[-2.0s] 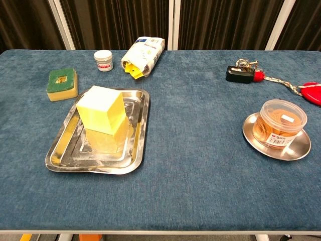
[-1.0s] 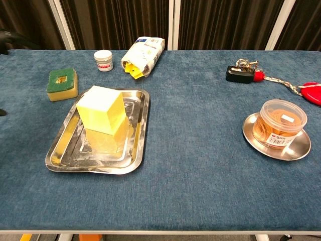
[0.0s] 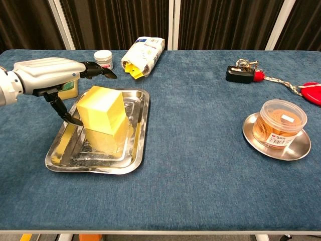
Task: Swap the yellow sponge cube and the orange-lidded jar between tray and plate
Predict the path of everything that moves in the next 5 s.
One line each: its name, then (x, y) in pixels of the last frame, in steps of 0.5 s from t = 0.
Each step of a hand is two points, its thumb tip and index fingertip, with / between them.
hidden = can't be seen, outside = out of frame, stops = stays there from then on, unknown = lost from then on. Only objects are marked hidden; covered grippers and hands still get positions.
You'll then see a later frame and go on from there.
yellow sponge cube: (102, 109) (111, 104) (151, 90) (181, 89) (187, 89) stops
clear jar of orange rubber bands: (279, 124) (279, 124) (279, 124) (279, 124) (279, 124) (279, 124) (279, 124) (279, 124) (276, 122) (235, 111) (189, 124)
left robot hand: (82, 125)/(116, 77) (101, 117)/(127, 81) (143, 101)/(167, 71) (175, 99)/(196, 71) (175, 95)/(203, 58) (132, 89)/(162, 43) (42, 90)/(66, 33) (10, 94)/(29, 31) outside outside outside
right robot hand: outside outside outside outside outside outside (316, 137)/(280, 76) (297, 145)/(262, 88) (282, 140)/(256, 99) (241, 128)/(216, 91) (196, 142)/(170, 106)

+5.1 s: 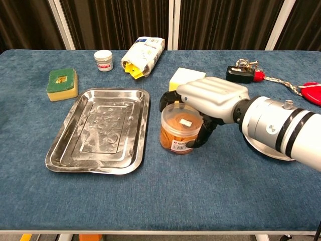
yellow sponge cube: (187, 89) (187, 89) (187, 89) (187, 89) (185, 84) (210, 61) (304, 106) (290, 120) (284, 126) (285, 128) (286, 128)
right robot hand: (187, 146)/(161, 110) (194, 132)/(160, 75) (209, 84)/(187, 29) (188, 99)/(173, 52) (183, 89)/(172, 54) (210, 68)/(202, 26) (310, 114)/(292, 83) (293, 129)/(274, 95) (294, 135)/(268, 86) (303, 137)/(272, 75) outside

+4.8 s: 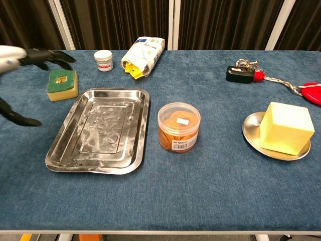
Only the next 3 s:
clear jar of orange rubber bands: (179, 128) (179, 128) (179, 128) (178, 128) (173, 124) (152, 103) (113, 102)
left robot hand: (41, 124)/(75, 61) (108, 145)/(157, 90) (148, 148)/(204, 104) (158, 149)/(209, 118) (164, 139)/(199, 119) (145, 118)/(178, 96) (109, 116)/(137, 94)

